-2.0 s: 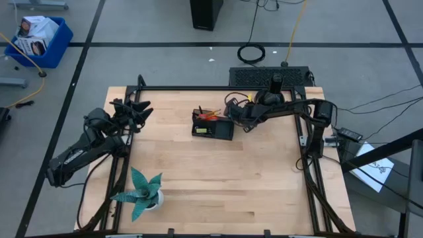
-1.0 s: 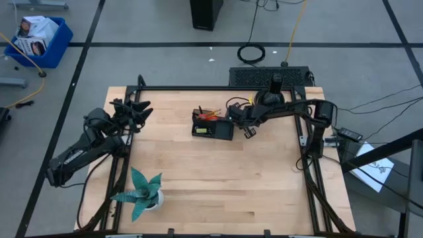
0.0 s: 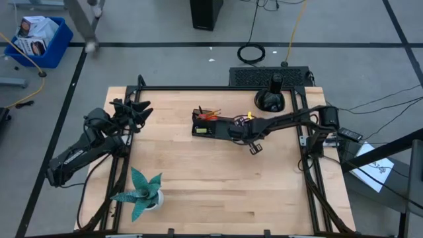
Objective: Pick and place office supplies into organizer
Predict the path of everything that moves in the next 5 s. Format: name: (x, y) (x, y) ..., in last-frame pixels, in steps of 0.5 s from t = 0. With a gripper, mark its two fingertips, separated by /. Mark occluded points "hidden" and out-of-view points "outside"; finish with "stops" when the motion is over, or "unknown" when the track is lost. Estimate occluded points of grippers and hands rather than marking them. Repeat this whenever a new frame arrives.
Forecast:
robot's right gripper: (244, 135)/(244, 135) (247, 130)/(247, 130) (244, 127)/(244, 127) (244, 139)/(244, 139) (250, 153)/(250, 153) (246, 150)/(246, 151) (247, 143)/(248, 145) (246, 135)/(251, 138) (253, 137)/(269, 139) (249, 143)/(265, 140) (245, 150)/(260, 145)

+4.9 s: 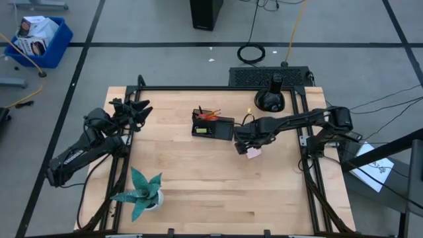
pink sticky note pad: (252, 149) (252, 149) (252, 149) (252, 149) hidden hidden hidden hidden hidden (222, 130) (222, 130)
robot's right gripper: (245, 149)/(260, 143) (244, 154)/(259, 149) (245, 154)/(260, 149) (246, 153)/(257, 149) (242, 151)/(253, 149) (240, 149)/(251, 148) (236, 145)/(247, 144) (231, 133)/(242, 133) (224, 130)/(235, 131) (219, 128)/(230, 129) (219, 125)/(233, 128)

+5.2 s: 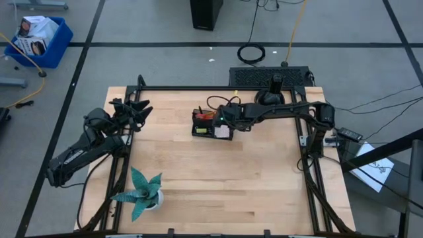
robot's left gripper: (150, 101)/(153, 107) (150, 101)/(153, 107) (150, 101)/(153, 107) (150, 101)/(153, 107) (150, 100)/(153, 107) (155, 108)/(156, 115) (158, 121)/(157, 131) (159, 120)/(157, 130) (162, 128)/(158, 138) (164, 133)/(160, 143) (165, 132)/(161, 142)
robot's right gripper: (218, 123)/(232, 126) (225, 123)/(239, 126) (226, 125)/(227, 125) (223, 121)/(223, 121) (206, 122)/(207, 121) (245, 128)/(245, 127) (259, 133)/(259, 132) (262, 135)/(262, 133) (265, 133)/(266, 132) (273, 130)/(274, 129) (265, 149)/(265, 148)

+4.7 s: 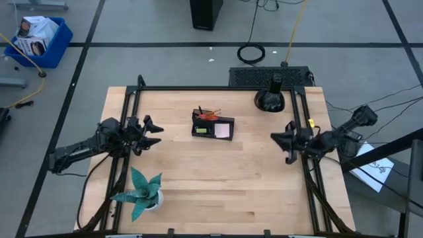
robot's right gripper: (271, 136)/(271, 135) (266, 153)/(265, 151) (264, 153)/(263, 151) (263, 147)/(263, 146) (263, 147)/(263, 146) (280, 173)/(279, 172) (337, 190)/(335, 190) stops

